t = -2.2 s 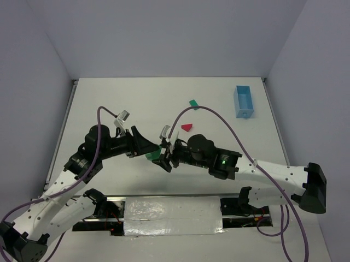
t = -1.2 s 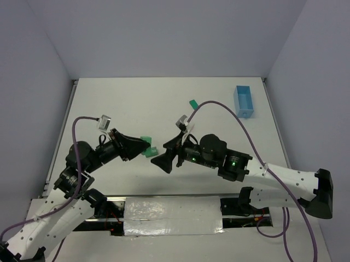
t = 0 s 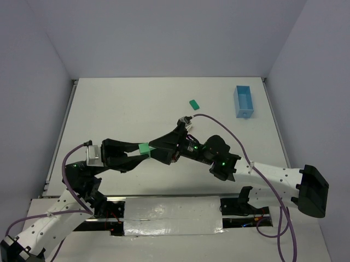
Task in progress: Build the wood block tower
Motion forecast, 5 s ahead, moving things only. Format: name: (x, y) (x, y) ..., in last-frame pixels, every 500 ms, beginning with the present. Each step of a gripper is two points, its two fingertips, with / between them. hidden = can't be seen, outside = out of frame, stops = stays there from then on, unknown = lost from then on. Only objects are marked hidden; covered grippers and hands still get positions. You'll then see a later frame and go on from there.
light green block: (144, 148) (146, 148) (151, 136) (149, 120) hidden (150, 148) stops
robot's left gripper: (146, 144)/(148, 155) (148, 144)/(149, 154) (125, 120)/(139, 134) (92, 130)/(114, 125) (78, 141)/(99, 133) (79, 140)/(99, 132) (80, 139)/(100, 131) (80, 139)/(101, 132) stops
robot's right gripper: (149, 143)/(146, 152) (147, 145)/(147, 152) (160, 131)/(164, 135) (146, 126)/(158, 125) (146, 144)/(158, 141) (143, 146)/(155, 143) stops

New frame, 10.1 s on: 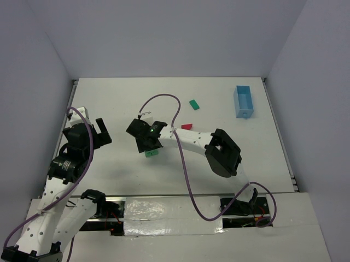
dark green flat block: (194, 104) (194, 104) (194, 104) hidden (194, 104) (194, 105) (179, 107) (155, 127) (142, 145) (139, 145) (138, 143)
robot's left gripper: (84, 137)/(105, 131) (84, 137)/(105, 131) (84, 137)/(105, 131) (85, 137)/(106, 131) (87, 137)/(108, 132) (88, 137)/(109, 132) (96, 135)/(116, 131) (125, 132)/(135, 131) (134, 142)/(139, 141) (138, 144)/(140, 143) (135, 141)/(136, 141)
robot's right gripper: (144, 149)/(157, 145) (142, 149)/(158, 145) (150, 137)/(169, 135) (186, 105)/(201, 106) (190, 109)/(201, 107) (193, 106)/(197, 105) (191, 99)/(196, 98) (154, 140)/(155, 134) (143, 149)/(144, 141) (143, 149)/(144, 142) (138, 157)/(145, 133)

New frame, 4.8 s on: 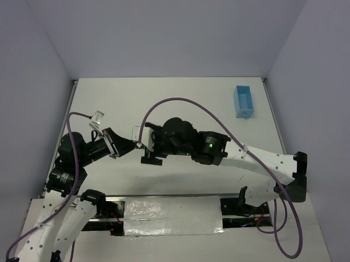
dark green flat block: (139, 145) (137, 141) (131, 140) (131, 142) (131, 143) (139, 149) (142, 149) (143, 151) (143, 151) (143, 149) (143, 145)
robot's left gripper: (138, 143)/(139, 143) (134, 140)/(135, 140) (128, 140)/(129, 140) (129, 141)/(129, 142) (127, 138)/(131, 144) (134, 142)/(137, 148) (137, 146)/(140, 153) (138, 147)/(140, 150) (139, 147)/(141, 151) (139, 147)/(140, 149) (138, 143)/(140, 143)
robot's right gripper: (142, 156)/(144, 136) (139, 148)/(151, 128) (144, 148)/(154, 148) (133, 142)/(135, 141) (132, 144)/(133, 143) (142, 147)/(142, 146) (144, 149)/(145, 148) (145, 152)/(146, 150) (145, 151)/(145, 150) (144, 154)/(147, 143) (145, 149)/(156, 133)

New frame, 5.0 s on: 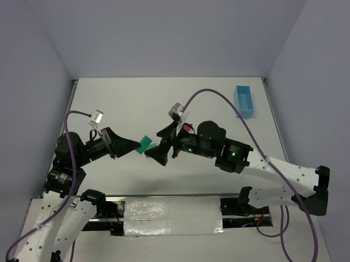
robot's left gripper: (138, 143)/(140, 143) (137, 143)/(138, 142) (137, 143)/(138, 142) (137, 143)/(139, 142) (137, 143)/(139, 142) (116, 138)/(128, 132) (76, 142)/(97, 134) (75, 145)/(95, 137) stops
robot's right gripper: (145, 149)/(156, 133) (139, 151)/(153, 135) (137, 152)/(148, 136) (135, 152)/(146, 136) (136, 150)/(145, 137) (136, 147)/(146, 135) (141, 141)/(153, 136) (144, 145)/(156, 140) (144, 146)/(156, 141) stops

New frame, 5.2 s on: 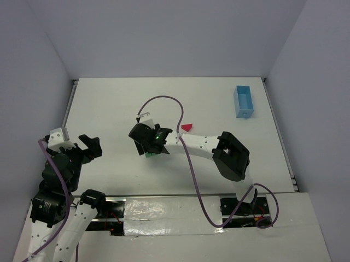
robot's left gripper: (76, 144)/(97, 137) (76, 144)/(97, 137) (76, 144)/(97, 137) (76, 144)/(97, 138) (76, 144)/(97, 138) (76, 144)/(97, 138) (104, 129)/(124, 128) (176, 113)/(188, 124) (182, 121)/(191, 132) (184, 124)/(190, 133) (186, 126)/(190, 131)
robot's right gripper: (143, 148)/(157, 142) (143, 148)/(157, 143) (143, 148)/(156, 143) (143, 148)/(156, 144) (142, 149)/(157, 144) (144, 142)/(163, 137) (192, 134)/(209, 138) (213, 131)/(227, 138) (210, 140)/(225, 143) (210, 142)/(225, 144) (209, 142)/(224, 144)

